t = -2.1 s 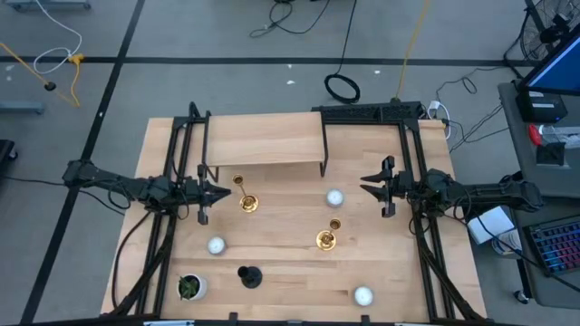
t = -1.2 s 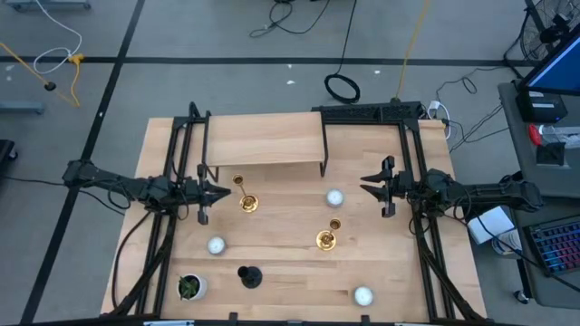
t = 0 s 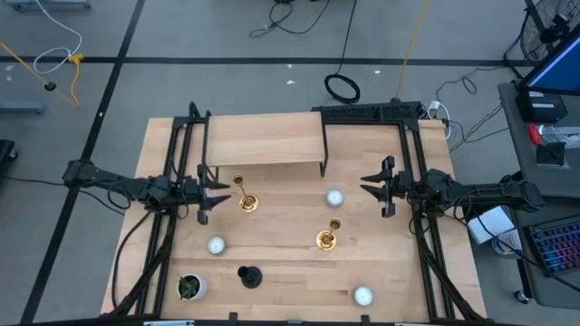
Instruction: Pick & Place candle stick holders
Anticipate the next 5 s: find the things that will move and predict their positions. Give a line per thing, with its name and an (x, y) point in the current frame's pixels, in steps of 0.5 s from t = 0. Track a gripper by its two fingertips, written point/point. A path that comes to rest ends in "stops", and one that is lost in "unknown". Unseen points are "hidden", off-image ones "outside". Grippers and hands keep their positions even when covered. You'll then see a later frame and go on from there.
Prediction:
gold candlestick holder: (246, 195) (246, 195) (246, 195) (246, 195) (248, 198) (237, 172) (223, 139) (217, 113) (215, 99) stops
robot's left gripper: (231, 187)/(231, 197) (228, 181)/(229, 193) (236, 184)/(238, 195) (245, 183)/(247, 194) (248, 187)/(248, 189) (251, 178)/(251, 179) (220, 123)/(220, 124) (217, 96)/(217, 96) (217, 85)/(217, 86) stops
robot's right gripper: (360, 187)/(360, 181) (369, 176)/(371, 169) (355, 183)/(356, 171) (350, 185)/(351, 172) stops

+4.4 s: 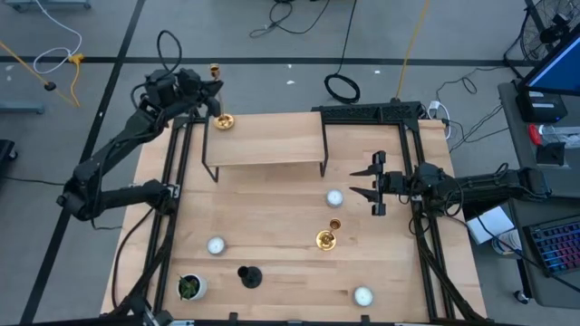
gold candlestick holder: (329, 235) (329, 235) (329, 235) (329, 235) (329, 235) (329, 235) (329, 235) (328, 233) (325, 225) (306, 206) (291, 180)
robot's left gripper: (220, 82)/(221, 83) (220, 85)/(221, 86) (219, 91)/(223, 94) (208, 85)/(215, 91) (206, 102)/(211, 110) (218, 130)/(219, 141) (221, 136)/(221, 147) (221, 135)/(221, 146) (221, 136)/(221, 147) (224, 148)/(222, 159) (248, 170)/(245, 181)
robot's right gripper: (350, 185)/(351, 173) (350, 185)/(350, 173) (350, 185)/(351, 173) (350, 185)/(351, 173) (350, 185)/(350, 173) (347, 217)/(343, 206) (338, 233)/(332, 223) (324, 233)/(320, 222) (322, 227)/(322, 226) (302, 199)/(301, 198) (286, 174)/(286, 173)

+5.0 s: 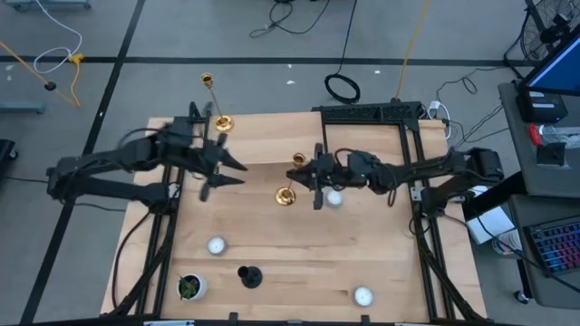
gold candlestick holder: (291, 180) (290, 182) (289, 184) (288, 186) (259, 169) (229, 152) (214, 138) (211, 131) (213, 128) (216, 121) (215, 121)
robot's left gripper: (248, 170)/(245, 181) (284, 179)/(282, 190) (293, 180)/(292, 185) (293, 183)/(292, 183) (274, 176)/(274, 177) (231, 149)/(231, 150) (218, 135)/(219, 136) (214, 128)/(214, 128) (214, 121)/(214, 121) (216, 115)/(217, 116) (214, 115)/(216, 117)
robot's right gripper: (286, 174)/(286, 173) (284, 173)/(284, 172) (284, 173)/(284, 172) (283, 177)/(284, 170) (283, 182)/(284, 167) (284, 186)/(285, 170) stops

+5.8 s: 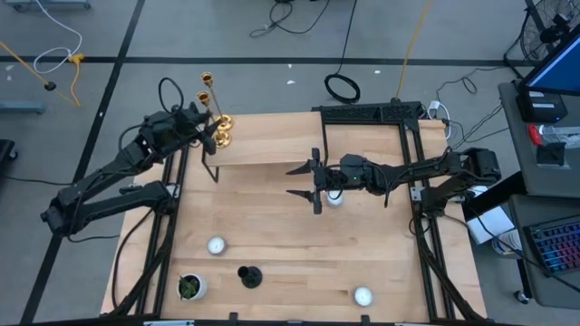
black candlestick holder: (250, 276) (250, 276) (250, 276) (250, 276) (250, 276) (250, 276) (249, 275) (253, 257) (237, 200) (220, 161) (214, 151)
robot's left gripper: (212, 113)/(220, 121) (211, 123)/(218, 132) (219, 142)/(223, 153) (227, 180)/(223, 193) (238, 216)/(232, 228) (247, 259)/(240, 271) (254, 274)/(251, 281) (259, 256)/(259, 257) (233, 186)/(233, 187) (215, 149)/(215, 150) (215, 145)/(216, 146)

